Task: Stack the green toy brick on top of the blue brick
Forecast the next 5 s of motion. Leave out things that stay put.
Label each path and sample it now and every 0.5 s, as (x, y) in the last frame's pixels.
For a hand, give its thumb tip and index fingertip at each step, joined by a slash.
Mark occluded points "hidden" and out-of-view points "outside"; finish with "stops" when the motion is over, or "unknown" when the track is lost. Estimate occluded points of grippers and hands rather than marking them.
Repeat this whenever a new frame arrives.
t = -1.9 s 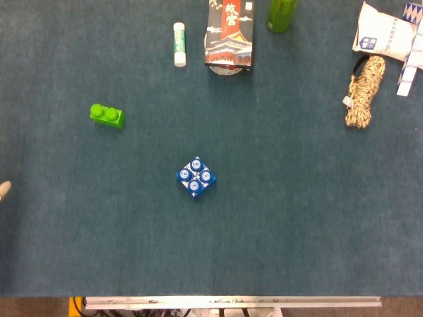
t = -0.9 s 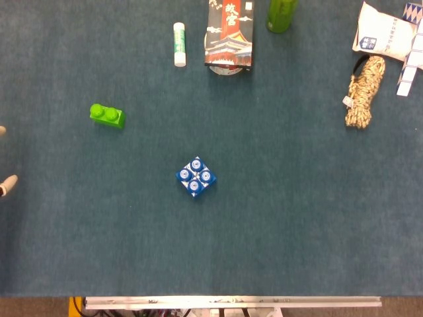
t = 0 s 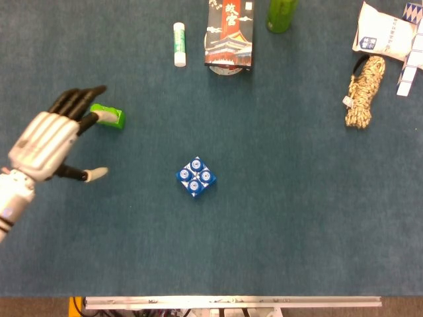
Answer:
green toy brick: (108, 116) (108, 116) (108, 116) (108, 116) (108, 116) (108, 116) (107, 117) (106, 117) (108, 123) (120, 143) (142, 174)
five-fingered robot hand: (106, 170)/(117, 118) (126, 154)/(141, 101) (117, 147)/(135, 98) (120, 137)/(133, 100) (118, 132)/(130, 102) (113, 131)/(121, 107) (110, 129)/(115, 108) (108, 128)/(111, 109) (111, 134)/(112, 114) (121, 154)/(124, 134) (139, 185)/(147, 164)

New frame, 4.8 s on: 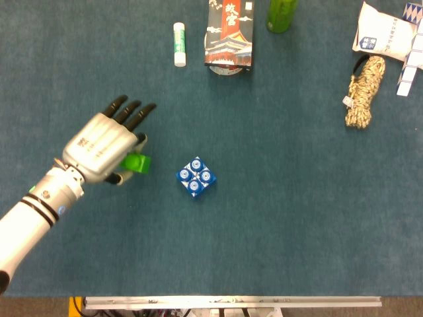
green toy brick: (132, 162) (157, 192) (170, 187) (180, 185) (186, 183) (188, 184) stops
five-fingered robot hand: (131, 173)/(137, 152) (151, 202)/(163, 182) (163, 197)/(179, 178) (173, 196)/(190, 178) (178, 193)/(196, 176) (180, 194)/(199, 177) (181, 194)/(199, 177) (183, 196)/(200, 178) (185, 197)/(200, 178) stops

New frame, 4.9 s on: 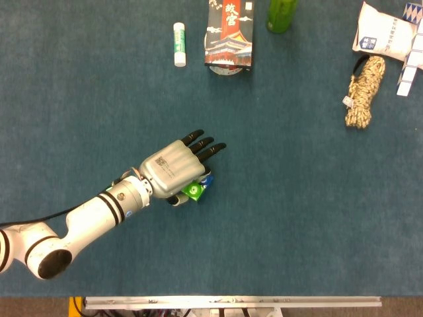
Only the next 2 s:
five-fingered robot hand: (187, 197)/(198, 180) (186, 198)/(200, 180) (169, 190)/(198, 155) (114, 185)/(134, 141) (39, 181)/(40, 138)

